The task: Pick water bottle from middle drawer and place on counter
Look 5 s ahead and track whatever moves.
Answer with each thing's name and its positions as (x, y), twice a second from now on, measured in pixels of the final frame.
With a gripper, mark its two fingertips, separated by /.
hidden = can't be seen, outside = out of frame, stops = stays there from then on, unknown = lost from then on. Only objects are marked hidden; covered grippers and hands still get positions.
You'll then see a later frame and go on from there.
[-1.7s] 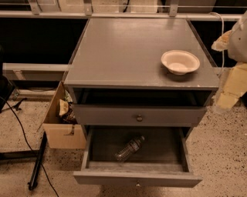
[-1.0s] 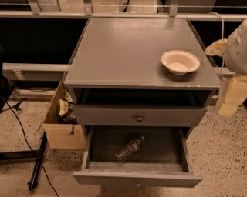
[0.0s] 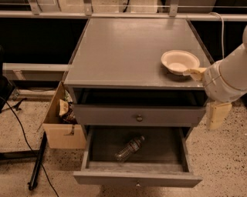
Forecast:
robot gripper with yellow fingers: (183, 73)/(210, 129) (180, 84)/(211, 135) (176, 95)/(211, 141) (173, 111)/(212, 149) (171, 118)/(211, 154) (170, 128)/(211, 162) (167, 138)/(209, 169) (165, 144)/(207, 172) (161, 144)/(201, 170) (154, 142)/(192, 167) (148, 138)/(184, 164)

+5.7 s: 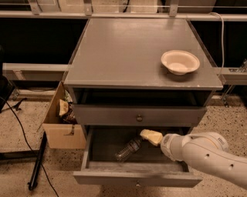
robot gripper with yellow fingers: (140, 134)/(174, 160) (139, 131)/(171, 158) (135, 129)/(166, 155) (128, 131)/(157, 156) (121, 134)/(150, 159) (115, 139)/(143, 162) (112, 140)/(140, 162) (113, 140)/(140, 161) (113, 140)/(137, 160) (113, 141)/(134, 158) (112, 141)/(134, 158)

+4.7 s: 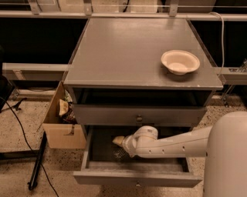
clear plastic water bottle: (128, 148) (128, 148) (127, 148) (126, 147) (123, 145) (125, 146) stops
robot gripper with yellow fingers: (113, 141)/(133, 157) (112, 141)/(133, 158) (111, 141)/(132, 157) (112, 143)/(129, 156) (114, 144)/(124, 152) (115, 145)/(125, 152) (116, 145)/(125, 152) (116, 145)/(125, 153) (116, 145)/(125, 153) (116, 144)/(126, 154) (117, 142)/(126, 153)

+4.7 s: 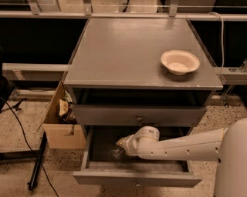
clear plastic water bottle: (125, 147) (126, 145) (125, 145) (124, 147) (122, 154) (125, 156) (128, 154) (130, 150) (126, 149) (123, 144) (122, 133)
robot gripper with yellow fingers: (116, 144)/(126, 154) (117, 142)/(126, 152) (117, 141)/(125, 152) (116, 143)/(123, 155) (115, 148)/(120, 161) (119, 149)/(123, 163) (122, 146)/(127, 161) (124, 142)/(128, 157) (120, 140)/(124, 156) (117, 135)/(120, 152) (117, 123)/(120, 141)

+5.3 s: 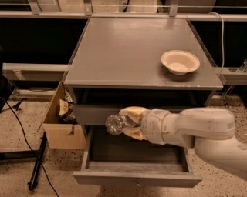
clear plastic water bottle: (125, 123) (124, 111) (122, 109) (111, 99) (102, 78) (101, 64) (105, 56) (112, 55) (116, 49) (117, 42) (116, 38)
robot gripper with yellow fingers: (119, 112)/(123, 131) (118, 100)/(122, 119) (117, 98)/(120, 118) (106, 88)/(111, 110) (96, 67)/(103, 90) (94, 53)/(103, 76) (96, 46)/(106, 67) (103, 45)/(113, 65) (108, 39)/(116, 59) (109, 33)/(117, 53) (108, 28)/(115, 49)

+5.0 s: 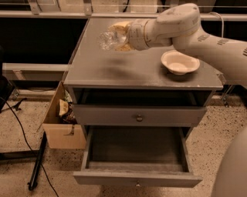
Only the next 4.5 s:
clear plastic water bottle: (116, 38) (119, 41) (122, 44) (125, 46) (128, 49) (130, 53) (133, 56) (135, 58) stops
robot gripper with yellow fingers: (108, 28)/(115, 49) (110, 31)/(118, 52) (114, 34)/(122, 54) (118, 37)/(126, 56) (120, 41)/(128, 59) (123, 44)/(130, 62) (125, 48)/(133, 65) (127, 50)/(134, 67) stops

